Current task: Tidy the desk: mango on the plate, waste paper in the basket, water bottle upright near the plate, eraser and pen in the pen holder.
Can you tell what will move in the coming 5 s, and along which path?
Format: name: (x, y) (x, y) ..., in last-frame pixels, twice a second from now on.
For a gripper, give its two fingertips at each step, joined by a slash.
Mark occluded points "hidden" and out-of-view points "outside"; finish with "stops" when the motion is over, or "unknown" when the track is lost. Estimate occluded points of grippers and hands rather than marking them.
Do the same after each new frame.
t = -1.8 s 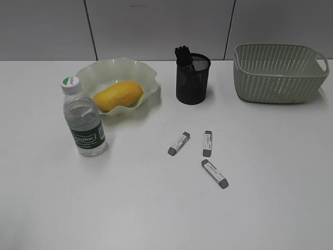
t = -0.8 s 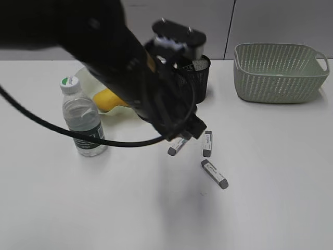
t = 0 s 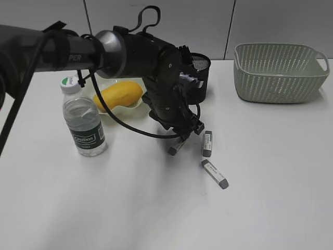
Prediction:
robot's left gripper: (171, 127)/(185, 136) (176, 127)/(189, 135) (177, 134)/(183, 138) (209, 11)/(213, 11) (204, 32)/(208, 33) (193, 24)/(211, 26) (111, 54)/(124, 59) outside outside stops
robot's right gripper: outside outside outside outside outside outside outside outside outside (294, 140)/(315, 133) (212, 168)/(227, 160)

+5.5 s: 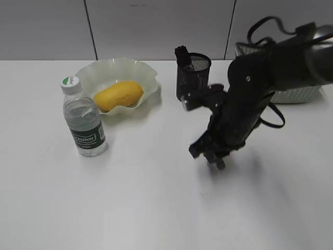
robot's left gripper: outside outside outside outside outside (51, 41)/(67, 49) (187, 90)/(202, 96) (194, 127)/(209, 133) (203, 138)/(209, 141) (209, 19)/(216, 20) (198, 41)/(207, 43)
robot's right gripper: (210, 157)/(217, 154) (195, 22)/(203, 20) (187, 47)/(208, 44) (287, 116)/(309, 107) outside outside stops

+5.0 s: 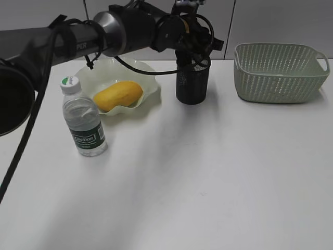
robot's left gripper: (199, 40)/(207, 42) (184, 15)/(201, 18) outside outside stops

